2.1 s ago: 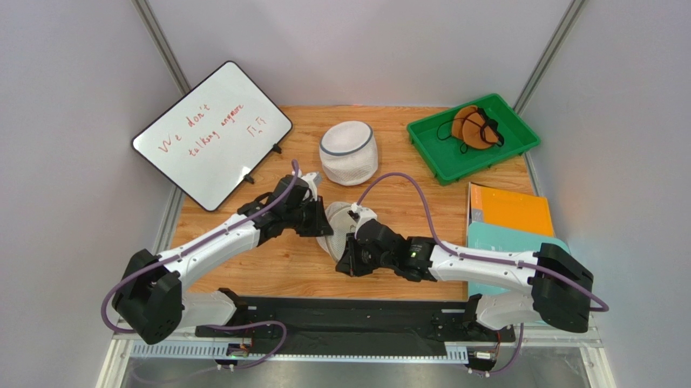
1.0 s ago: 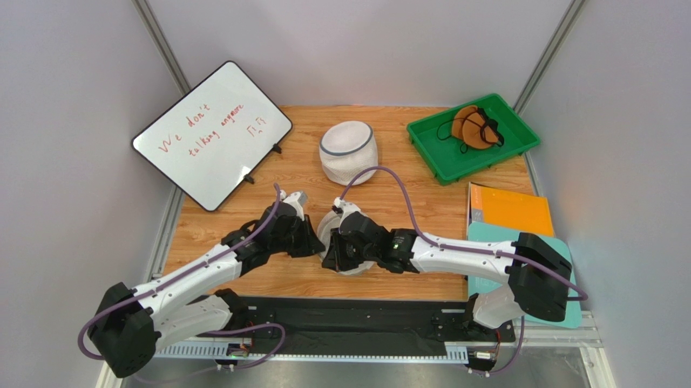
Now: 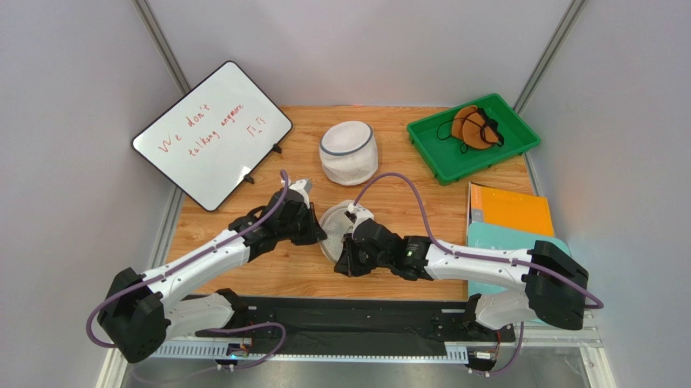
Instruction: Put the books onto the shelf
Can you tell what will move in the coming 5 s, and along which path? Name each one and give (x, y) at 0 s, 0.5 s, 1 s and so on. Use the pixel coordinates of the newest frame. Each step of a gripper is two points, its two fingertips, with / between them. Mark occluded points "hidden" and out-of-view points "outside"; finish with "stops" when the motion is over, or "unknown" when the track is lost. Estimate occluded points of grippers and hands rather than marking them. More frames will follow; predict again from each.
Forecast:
robot's left gripper: (325, 236)/(325, 236) (316, 235)/(334, 234) (318, 249)/(329, 248) (325, 246)/(325, 246) (326, 242)/(326, 242) (321, 241)/(328, 240) (318, 247)/(330, 245) (325, 247)/(325, 247) (324, 245)/(324, 245) (321, 244)/(325, 243) (310, 237)/(323, 235)
robot's right gripper: (336, 269)/(336, 269) (337, 268)/(337, 268) (325, 263)/(325, 263) (325, 264)/(325, 264) (332, 267)/(332, 267) (334, 268)/(334, 268) (326, 264)/(326, 264) (326, 265)/(326, 265) (337, 271)/(337, 271) (343, 272)/(343, 272) (361, 281)/(361, 281)

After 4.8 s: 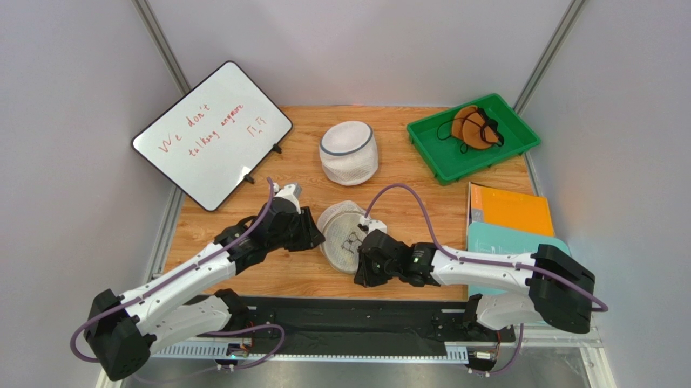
robot's left gripper: (314, 239)/(324, 238) (310, 235)/(320, 233) (321, 234)/(330, 233) (324, 240)/(333, 239) (323, 240)/(332, 239) (323, 240)/(332, 239) (323, 240)/(332, 239) (323, 241)/(332, 240) (322, 241)/(332, 240) (319, 237)/(334, 236) (327, 242)/(341, 242)
robot's right gripper: (357, 280)/(357, 280) (369, 285)/(369, 285) (371, 287)/(378, 285) (365, 263)/(381, 259) (335, 255)/(346, 251) (335, 254)/(339, 253) (336, 251)/(340, 250) (335, 253)/(339, 252) (337, 253)/(337, 253) (345, 249)/(345, 249) (352, 251)/(352, 251)

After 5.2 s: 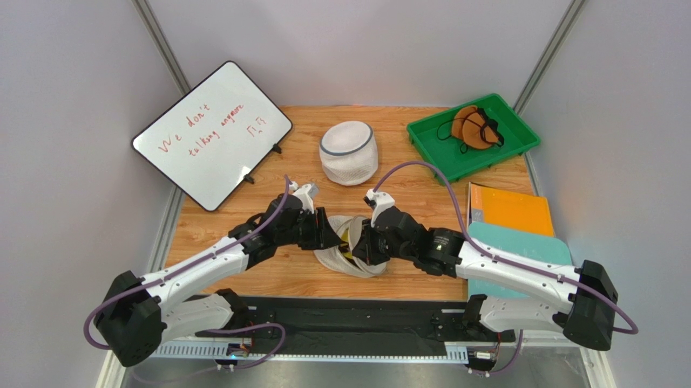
beige-trimmed mesh laundry bag: (351, 246) (352, 245) (361, 245) (366, 251) stops
yellow bra with black straps: (353, 247) (356, 248) (353, 247) (350, 246) (349, 247) (347, 248) (346, 248) (346, 245) (351, 236) (364, 217) (394, 197)
robot's left gripper: (331, 241)/(341, 241) (335, 239)/(335, 239) (328, 235)/(328, 235) (324, 236)/(324, 236) (323, 238)/(323, 238) (323, 240)/(323, 240) (323, 239)/(323, 239) (322, 241)/(322, 241) (314, 251)/(314, 251) stops
robot's right gripper: (355, 252)/(355, 252) (377, 238)/(377, 238) (412, 240)/(412, 240) (419, 246)/(444, 249) (389, 238)/(410, 240) (353, 253)/(370, 255) (350, 258)/(367, 259) (356, 255)/(357, 255) (367, 238)/(367, 238) (382, 222)/(382, 222) (411, 201)/(411, 201)

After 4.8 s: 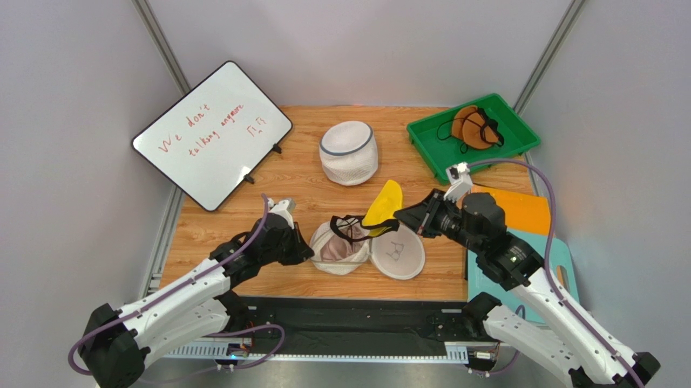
yellow bra with black straps: (374, 211) (428, 174) (460, 123) (461, 120) (467, 116) (468, 138) stops
robot's right gripper: (397, 214)/(397, 214) (443, 178)/(443, 178) (478, 125)/(478, 125) (477, 115)/(477, 115) (486, 104)/(486, 104) (482, 117)/(494, 126) (494, 112)/(519, 130) (395, 176)/(419, 177) (343, 236)/(362, 227) (336, 246)/(355, 237) (336, 234)/(357, 225)

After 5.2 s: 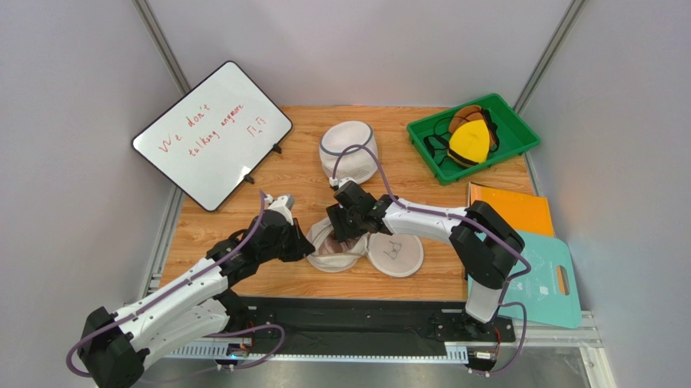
beige-trimmed mesh laundry bag: (365, 247) (362, 248) (361, 253) (357, 264) stops
pink bra: (339, 242) (337, 243) (336, 249) (334, 254) (338, 255) (341, 243) (356, 202) (411, 164) (452, 132) stops
robot's left gripper: (314, 248)/(314, 248) (314, 248)/(314, 248) (312, 247)/(312, 247) (310, 237)/(310, 237) (314, 234)/(314, 234) (314, 242)/(314, 242) stops
robot's right gripper: (337, 235)/(354, 228) (344, 229)/(344, 229) (340, 225)/(340, 225) (337, 245)/(337, 245) (336, 256)/(336, 255) (342, 211)/(342, 211) (358, 170)/(358, 170) (436, 108)/(436, 108) (472, 92)/(472, 92) (473, 98)/(474, 99) (491, 93)/(515, 109)

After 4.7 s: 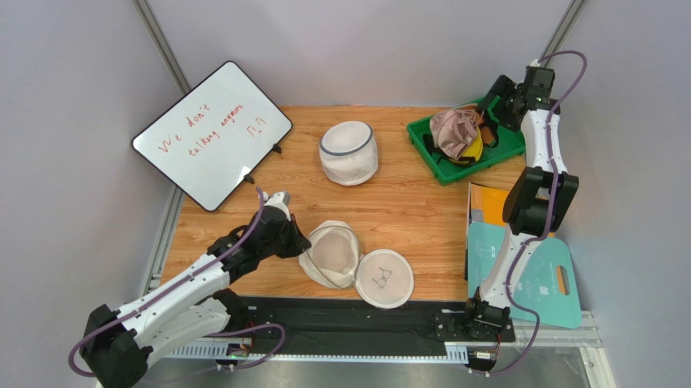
beige-trimmed mesh laundry bag: (356, 263) (355, 263) (355, 264) (354, 264) (354, 264) (354, 264) (355, 258) (361, 246) (367, 241) stops
robot's left gripper: (310, 244)/(310, 244) (310, 243)/(310, 243) (309, 243)/(309, 243) (306, 244)/(306, 244) (306, 244)/(306, 244) (306, 245)/(306, 245) (308, 243)/(308, 243) (313, 243)/(313, 243) (323, 242)/(323, 242) (327, 238)/(327, 238) (327, 237)/(327, 237)
robot's right gripper: (480, 106)/(501, 121) (486, 90)/(512, 105) (383, 205)/(408, 205) (400, 255)/(422, 256) (408, 282)/(420, 284) (406, 282)/(413, 283) (409, 267)/(409, 267) (418, 238)/(418, 238) (420, 209)/(420, 209) (406, 220)/(410, 220) (420, 253)/(435, 256)

